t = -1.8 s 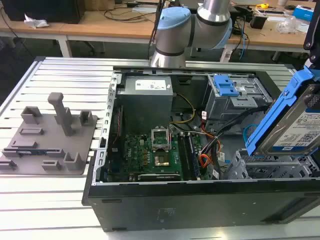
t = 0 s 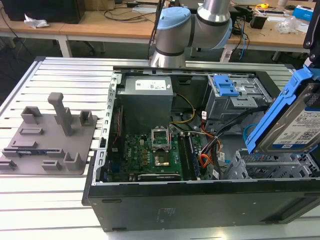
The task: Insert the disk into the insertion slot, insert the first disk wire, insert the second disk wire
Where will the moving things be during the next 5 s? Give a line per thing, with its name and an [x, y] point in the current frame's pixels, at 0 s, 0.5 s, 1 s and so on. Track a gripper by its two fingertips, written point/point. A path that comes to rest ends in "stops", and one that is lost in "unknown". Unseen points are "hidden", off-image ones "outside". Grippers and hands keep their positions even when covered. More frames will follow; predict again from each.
hard disk in blue caddy: [304, 116] [304, 111] [304, 111] [306, 111] [308, 112] [310, 113] [309, 114] [306, 117] [304, 120] [302, 122] [300, 124]
gripper: [301, 88]/[313, 103] [301, 85]/[311, 99] [300, 84]/[310, 99] [300, 85]/[310, 99] [305, 86]/[315, 100] [308, 87]/[319, 101] [305, 90]/[315, 104] [301, 93]/[311, 107] [298, 97]/[308, 110] [296, 99]/[306, 113] [293, 101]/[302, 114]

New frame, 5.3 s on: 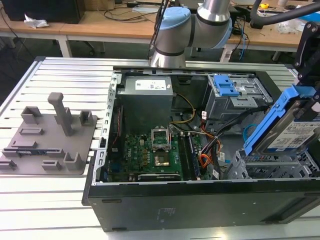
hard disk in blue caddy: [299, 125] [298, 125] [296, 127] [293, 131] [291, 134] [288, 137] [286, 140] [277, 150] [268, 159] [259, 168] [257, 170]
gripper: [292, 102]/[301, 115] [290, 103]/[299, 116] [289, 105]/[298, 118] [287, 108]/[295, 121] [284, 111]/[292, 125] [281, 115]/[289, 129] [278, 120]/[285, 133] [274, 125]/[281, 138] [271, 123]/[282, 144] [271, 121]/[284, 146] [271, 121]/[284, 146]

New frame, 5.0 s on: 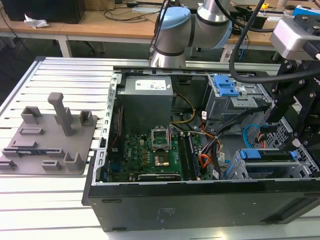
gripper: [271, 121]/[284, 146] [271, 121]/[284, 146] [271, 121]/[284, 146] [274, 128]/[290, 154] [274, 130]/[290, 155] [274, 131]/[288, 156] [270, 126]/[283, 148] [265, 117]/[277, 137] [259, 109]/[271, 126] [262, 113]/[276, 129] [264, 113]/[277, 128]

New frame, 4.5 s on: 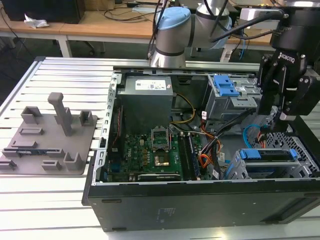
gripper: [262, 113]/[276, 129] [264, 113]/[277, 128] [277, 112]/[292, 127] [276, 116]/[290, 131] [273, 116]/[286, 130] [272, 118]/[281, 128] [273, 120]/[280, 128] [272, 120]/[280, 128] [274, 120]/[282, 127] [273, 120]/[280, 127] [270, 117]/[276, 124]

